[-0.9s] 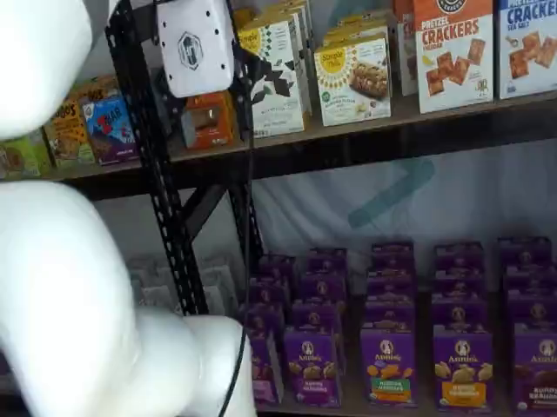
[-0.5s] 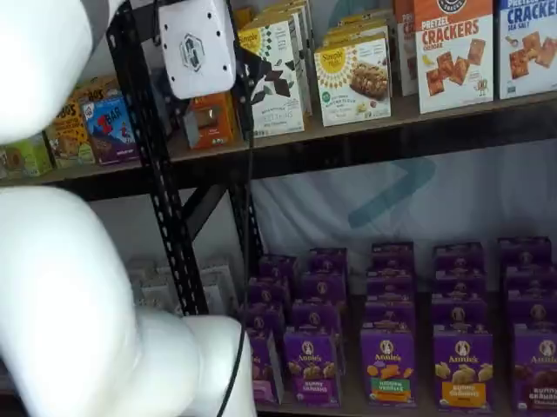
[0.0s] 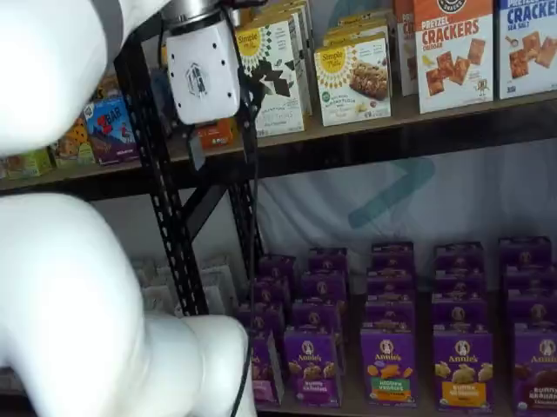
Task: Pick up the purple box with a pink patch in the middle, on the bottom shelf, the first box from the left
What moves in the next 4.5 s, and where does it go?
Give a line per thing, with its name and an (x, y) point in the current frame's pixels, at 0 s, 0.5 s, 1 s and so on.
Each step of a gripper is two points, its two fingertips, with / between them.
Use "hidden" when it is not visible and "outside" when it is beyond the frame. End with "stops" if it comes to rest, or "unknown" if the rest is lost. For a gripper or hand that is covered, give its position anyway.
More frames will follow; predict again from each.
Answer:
gripper: (200, 162)/(249, 156) (208, 202)/(253, 201) (219, 244)/(262, 244) (222, 275)/(262, 277) (223, 302)/(261, 306) (225, 320)/(262, 324) (229, 334)/(264, 336) (233, 345)/(267, 346) (237, 350)/(270, 350) (241, 346)/(272, 346)

